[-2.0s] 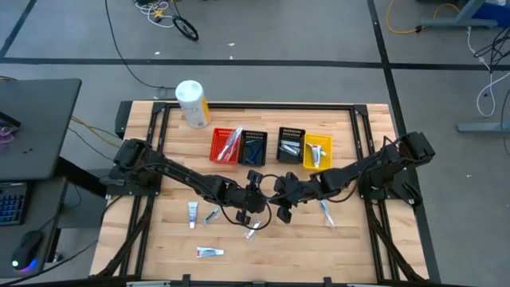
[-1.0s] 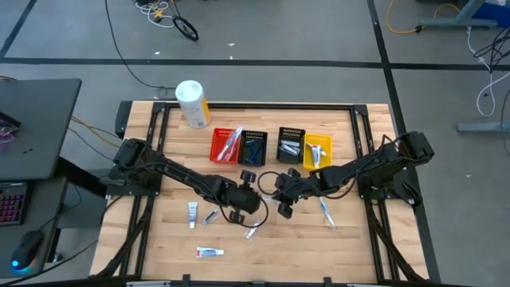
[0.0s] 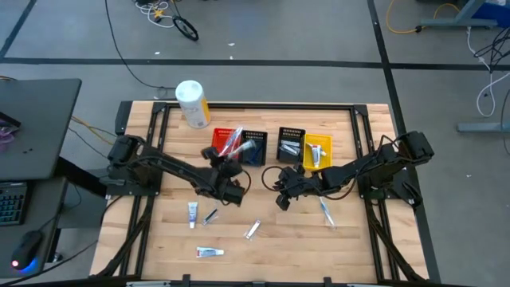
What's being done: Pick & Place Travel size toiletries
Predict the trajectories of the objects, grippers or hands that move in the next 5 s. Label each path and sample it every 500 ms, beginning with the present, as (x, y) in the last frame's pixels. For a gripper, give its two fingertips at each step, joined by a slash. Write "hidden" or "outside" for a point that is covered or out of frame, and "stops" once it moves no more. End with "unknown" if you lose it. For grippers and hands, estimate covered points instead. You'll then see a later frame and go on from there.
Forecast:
wrapped teal toothbrush: (240, 150) (237, 141) (235, 134) (237, 139) stops
robot's left gripper: (227, 156)/(228, 158) (219, 142)/(220, 143) (230, 140)/(231, 141) (229, 143)/(232, 146) (231, 140)/(236, 144) (234, 141)/(238, 146) stops
robot's right gripper: (273, 187)/(275, 184) (272, 190)/(273, 187) (271, 191)/(272, 187) (273, 191)/(275, 188) (270, 192)/(270, 188) (269, 187)/(270, 182) (268, 188)/(269, 183) (266, 184)/(266, 180) (265, 183)/(265, 179) (262, 182)/(263, 178) (262, 179)/(263, 175)

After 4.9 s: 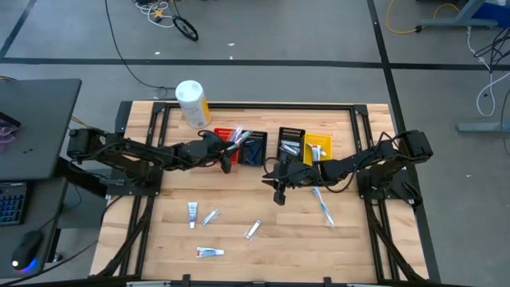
robot's left gripper: (235, 143)/(239, 148) (235, 143)/(239, 148) (235, 143)/(239, 148) (235, 143)/(239, 148) (235, 143)/(239, 148) (235, 142)/(239, 147) (243, 156)/(245, 162) (249, 172)/(248, 180) (247, 185)/(245, 193) (246, 183)/(246, 191) (253, 184)/(254, 193)

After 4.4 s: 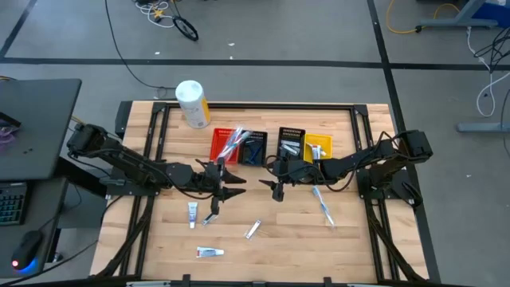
wrapped blue toothbrush: (324, 207) (324, 207) (324, 207) (324, 207) (324, 207) (324, 207) (324, 207) (324, 207) (324, 207) (330, 209) (336, 212)
robot's left gripper: (246, 182)/(246, 191) (252, 185)/(252, 193) (254, 184)/(255, 192) (252, 186)/(253, 194) (246, 198)/(247, 206) (232, 198)/(234, 205) (232, 199)/(233, 206) (229, 197)/(231, 205) (230, 193)/(232, 200) stops
robot's right gripper: (259, 180)/(263, 167) (259, 180)/(262, 167) (260, 181)/(263, 167) (264, 193)/(264, 179) (284, 217)/(281, 203) (275, 216)/(271, 202) (288, 220)/(284, 206) (304, 209)/(303, 196) (325, 207)/(331, 195) (339, 216)/(344, 204) (347, 215)/(343, 202)

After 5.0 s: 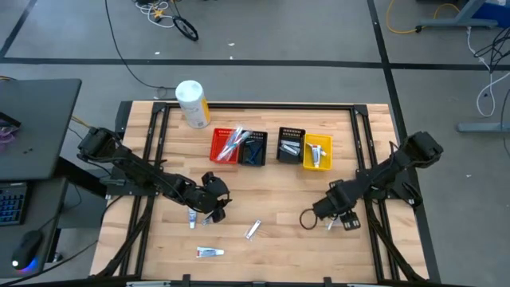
wrapped blue toothbrush: (336, 212) (315, 208) (294, 204) (276, 199) (267, 191) (258, 184) (253, 177) (251, 171) (242, 159) (228, 141) (229, 141)
robot's left gripper: (230, 193)/(232, 200) (230, 193)/(232, 200) (230, 192)/(233, 199) (243, 189)/(244, 197) (253, 183)/(253, 192) (255, 178)/(255, 190) (256, 175)/(257, 186) (257, 175)/(257, 176) (253, 171)/(253, 172) (231, 140)/(232, 141) (220, 144)/(221, 145)
robot's right gripper: (347, 215)/(343, 202) (342, 213)/(338, 205) (330, 214)/(329, 212) (273, 198)/(273, 196) (263, 192)/(263, 191) (258, 186)/(258, 185) (253, 179)/(253, 178) (253, 179)/(253, 178) (256, 176)/(257, 171) (263, 178)/(264, 173) (263, 178)/(264, 173)

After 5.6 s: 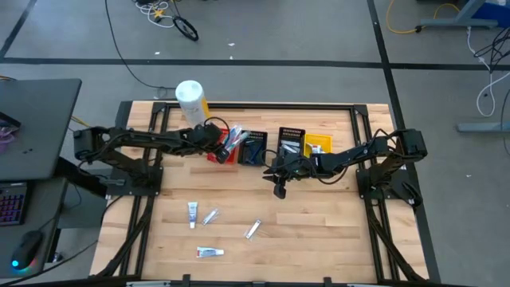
wrapped silver nail clipper: (211, 216) (211, 216) (211, 216) (211, 216) hidden hidden hidden hidden (214, 214) (230, 210) (246, 206)
robot's left gripper: (220, 139)/(226, 145) (235, 141)/(240, 148) (241, 173)/(244, 181) (230, 200)/(232, 209) (224, 201)/(227, 209) (225, 200)/(227, 208) (219, 198)/(222, 207) (214, 203)/(218, 213) (206, 213)/(210, 222) (213, 211)/(214, 214) (244, 205)/(245, 209)
robot's right gripper: (263, 178)/(264, 173) (263, 181)/(263, 176) (262, 196)/(262, 191) (259, 199)/(258, 193) (256, 194)/(256, 188) (257, 201)/(255, 190) (257, 211)/(255, 201) (258, 211)/(255, 201) (257, 211)/(254, 200) (257, 211)/(254, 200) (256, 207)/(254, 196)

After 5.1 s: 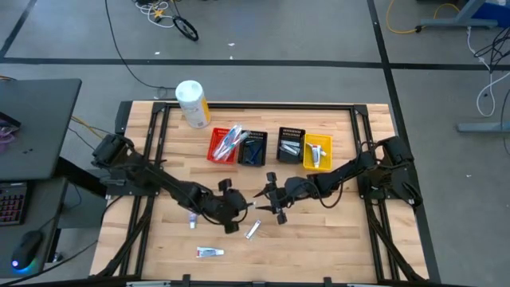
wrapped silver nail clipper: (249, 205) (252, 201) (254, 202) (258, 197) (272, 171) (286, 149) stops
robot's left gripper: (246, 203)/(247, 206) (249, 200)/(250, 204) (251, 200)/(252, 204) (251, 196)/(252, 203) (251, 194)/(253, 203) (251, 194)/(254, 203) (251, 194)/(254, 203) (251, 196)/(254, 205) (230, 201)/(234, 209) (191, 208)/(199, 211) (183, 213)/(191, 215)
robot's right gripper: (256, 208)/(254, 198) (255, 207)/(253, 197) (254, 204)/(253, 201) (257, 205)/(256, 202) (283, 156)/(285, 154) (288, 151)/(291, 149) (289, 151)/(291, 147) (287, 150)/(291, 146) (280, 154)/(284, 149) (261, 178)/(262, 172) (262, 174)/(264, 168)

